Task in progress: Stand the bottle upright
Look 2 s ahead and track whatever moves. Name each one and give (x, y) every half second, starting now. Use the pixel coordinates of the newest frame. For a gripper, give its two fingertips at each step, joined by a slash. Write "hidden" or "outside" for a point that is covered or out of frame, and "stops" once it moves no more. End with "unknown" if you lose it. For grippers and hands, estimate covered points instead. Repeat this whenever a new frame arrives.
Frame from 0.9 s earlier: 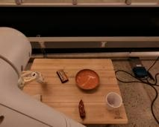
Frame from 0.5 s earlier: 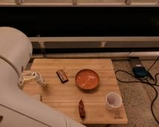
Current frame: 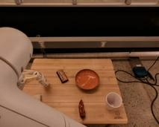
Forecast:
small white bottle: (42, 79) (44, 80) (45, 80) (47, 79) (48, 80)
robot's right gripper: (34, 78)/(34, 77) (37, 77)/(36, 76) (39, 76)/(38, 75) (43, 79)/(39, 73) (45, 82)/(37, 70)

